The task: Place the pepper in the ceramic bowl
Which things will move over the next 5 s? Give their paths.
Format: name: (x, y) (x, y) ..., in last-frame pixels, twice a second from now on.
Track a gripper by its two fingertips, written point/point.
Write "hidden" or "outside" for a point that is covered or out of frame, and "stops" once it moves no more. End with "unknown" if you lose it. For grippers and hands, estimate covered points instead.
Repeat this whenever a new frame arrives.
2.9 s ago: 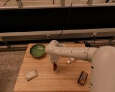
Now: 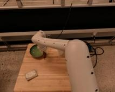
dark red pepper: (45, 55) (44, 54) (44, 53) (44, 52) (49, 56) (50, 57) stops
robot's right gripper: (45, 54)/(44, 54) (45, 54)/(44, 53) (47, 53)/(41, 53) (50, 52)/(39, 52) (49, 52)/(39, 52) (50, 51)/(39, 51) (51, 51)/(40, 51) (51, 52)/(40, 51) (53, 57)/(42, 56) (54, 58)/(44, 58) (56, 58)/(47, 58)

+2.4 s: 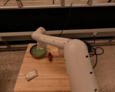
dark red pepper: (50, 57) (50, 57) (50, 57) (50, 57) (50, 57) (50, 57) (49, 55) (48, 53) (46, 50) (41, 47) (39, 47)
robot's right gripper: (50, 51)/(39, 51) (50, 51)/(39, 51) (51, 52)/(40, 51) (52, 56)/(41, 55) (54, 58)/(43, 58) (56, 58)/(46, 58) (53, 58)/(49, 58) (50, 55)/(49, 55) (46, 50)/(45, 50) (41, 48)/(40, 48) (43, 49)/(36, 49)

